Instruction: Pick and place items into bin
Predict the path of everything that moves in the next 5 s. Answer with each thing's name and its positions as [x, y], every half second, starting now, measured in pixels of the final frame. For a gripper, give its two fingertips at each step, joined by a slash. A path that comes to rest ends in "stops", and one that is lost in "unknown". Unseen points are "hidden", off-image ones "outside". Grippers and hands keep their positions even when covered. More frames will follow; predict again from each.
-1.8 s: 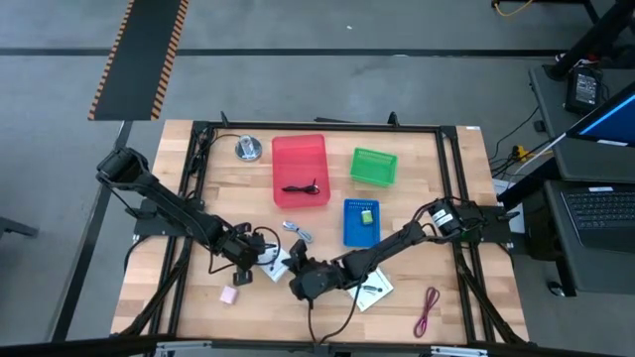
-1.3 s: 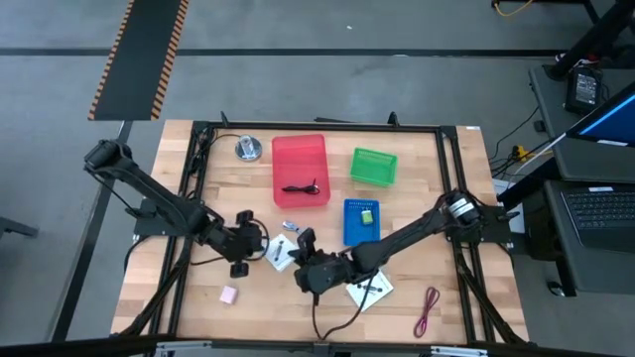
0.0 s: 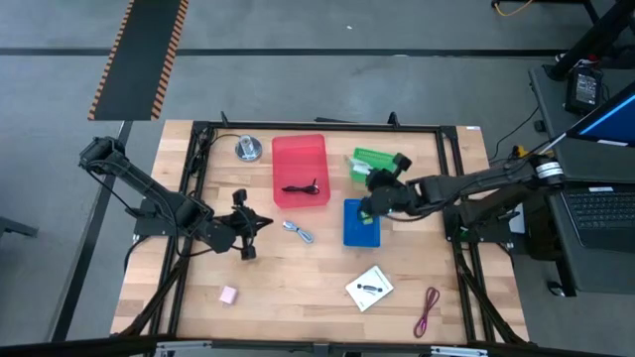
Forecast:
white packet with label: [362, 167] [374, 159] [371, 157] [371, 157] [370, 160] [369, 163] [369, 165] [369, 170] stops
robot's left gripper: [273, 221]/[273, 221] [274, 219]/[274, 219] [274, 219]/[274, 220] [274, 219]/[274, 220] [274, 220]/[274, 220] [274, 220]/[274, 220] [274, 222]/[274, 222] [274, 222]/[274, 222] [274, 222]/[274, 222] [274, 224]/[274, 224] [285, 229]/[285, 229]
robot's right gripper: [368, 172]/[368, 172] [376, 163]/[376, 163] [375, 162]/[375, 161] [374, 163]/[374, 163] [372, 167]/[373, 167] [369, 170]/[372, 170] [369, 168]/[374, 168] [373, 162]/[379, 162] [376, 158]/[382, 156] [377, 170]/[377, 170] [386, 210]/[386, 210]

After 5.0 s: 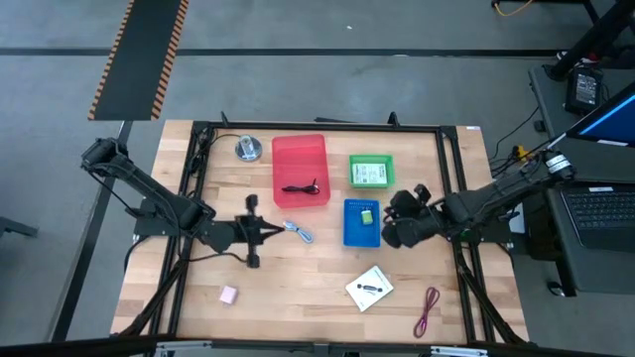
white packet with adapter picture: [369, 288] [369, 288] [369, 288] [369, 288] [369, 288] [369, 288] [368, 289] [366, 289] [364, 289] [359, 289] [355, 287]
robot's left gripper: [285, 229]/[285, 229] [314, 237]/[314, 237] [336, 251]/[336, 251] [334, 273]/[334, 273] [331, 282]/[331, 282] [329, 284]/[329, 284] [330, 283]/[330, 283] [334, 280]/[331, 285] [340, 281]/[335, 289] [341, 279]/[335, 286] [344, 279]/[339, 285]
robot's right gripper: [386, 210]/[386, 210] [399, 229]/[399, 229] [401, 260]/[401, 260] [400, 282]/[400, 282] [391, 291]/[391, 291] [392, 289]/[392, 289] [390, 289]/[390, 289] [390, 288]/[390, 288] [388, 288]/[388, 288] [382, 289]/[382, 289] [378, 287]/[378, 287]

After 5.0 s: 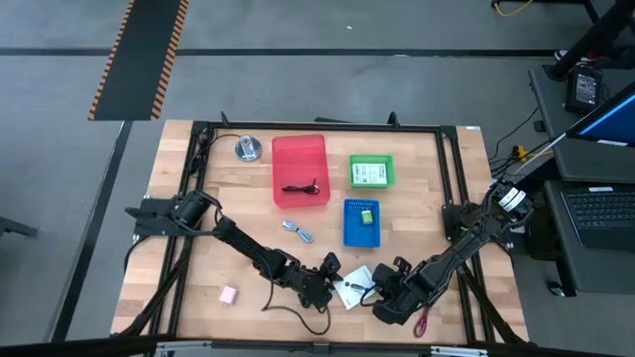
white packet with adapter picture: [355, 287] [355, 286] [354, 286] [344, 276] [336, 268] [336, 265] [336, 262] [338, 259] [339, 258] [341, 255] [350, 241]
robot's left gripper: [344, 279]/[339, 285] [349, 281]/[344, 287] [346, 284]/[346, 285] [338, 282]/[338, 282] [323, 264]/[322, 265] [322, 260]/[322, 261] [324, 260]/[323, 262] [327, 256]/[327, 258] [328, 257]/[328, 259] [328, 252]/[326, 258] [311, 253]/[311, 258]
robot's right gripper: [378, 287]/[378, 287] [375, 288]/[375, 288] [375, 289]/[375, 289] [377, 279]/[377, 279] [370, 275]/[370, 275] [357, 281]/[358, 277] [351, 279]/[352, 271] [348, 273]/[349, 265] [348, 265]/[349, 262] [351, 260]/[351, 260] [360, 250]/[360, 250]

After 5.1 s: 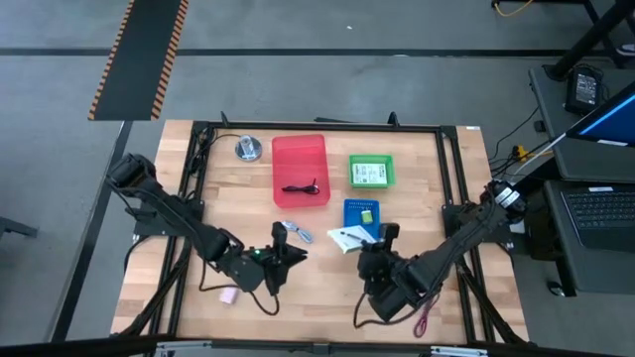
white packet with adapter picture: [352, 238] hidden hidden hidden hidden hidden hidden hidden [370, 172] stops
robot's left gripper: [307, 252]/[307, 256] [297, 244]/[297, 244] [293, 245]/[293, 245] stops
robot's right gripper: [362, 245]/[362, 245] [371, 203]/[371, 203] [374, 180]/[374, 180] [376, 173]/[376, 173] [374, 169]/[374, 169] [372, 171]/[373, 166] [377, 172]/[377, 167] [375, 176]/[376, 171] [380, 188]/[382, 182] [401, 242]/[401, 242] [425, 285]/[425, 285]

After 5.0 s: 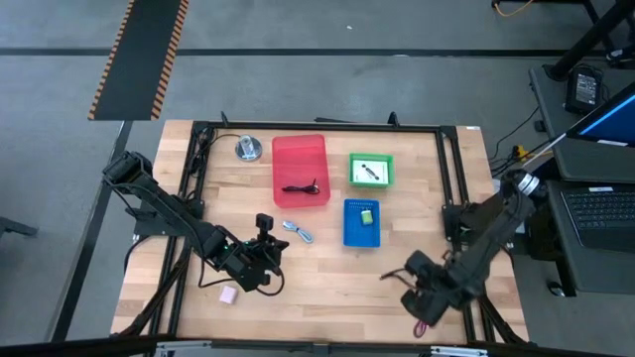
coiled magenta cable: [427, 311] [427, 311] hidden [427, 311] [426, 311] [419, 312] [412, 309] [399, 291] [382, 278] [362, 266] [343, 253]
robot's left gripper: [289, 243]/[289, 243] [289, 243]/[289, 244] [288, 248]/[288, 248] [287, 250]/[287, 250] [287, 250]/[287, 250] [287, 250]/[287, 250] [287, 250]/[287, 250] [284, 248]/[284, 249] [291, 252]/[291, 252] [310, 260]/[310, 260] [320, 246]/[319, 250]
robot's right gripper: [425, 285]/[425, 285] [438, 315]/[438, 315] [434, 317]/[443, 313] [428, 313]/[442, 309] [421, 316]/[433, 313] [420, 320]/[425, 319] [418, 315]/[418, 315] [403, 290]/[403, 290] [380, 272]/[380, 272] [362, 266]/[362, 266] [345, 253]/[345, 253]

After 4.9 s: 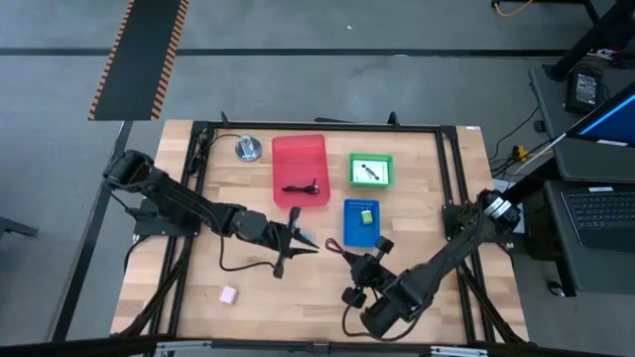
coiled magenta cable: [345, 255] [333, 246] [326, 238] [317, 221] [309, 203] [301, 184] [297, 173] stops
robot's left gripper: [320, 249]/[319, 251] [324, 236]/[321, 249] [325, 236]/[324, 241] [323, 225]/[323, 225] [310, 188]/[310, 189] [303, 166]/[303, 167] [302, 167]/[303, 172] [296, 169]/[297, 179] [301, 186]/[301, 195] [297, 221]/[295, 232] [298, 222]/[295, 233]
robot's right gripper: [346, 255]/[346, 255] [334, 244]/[334, 244] [328, 235]/[328, 235] [330, 231]/[331, 230] [350, 232]/[350, 232] [354, 236]/[354, 236] stops

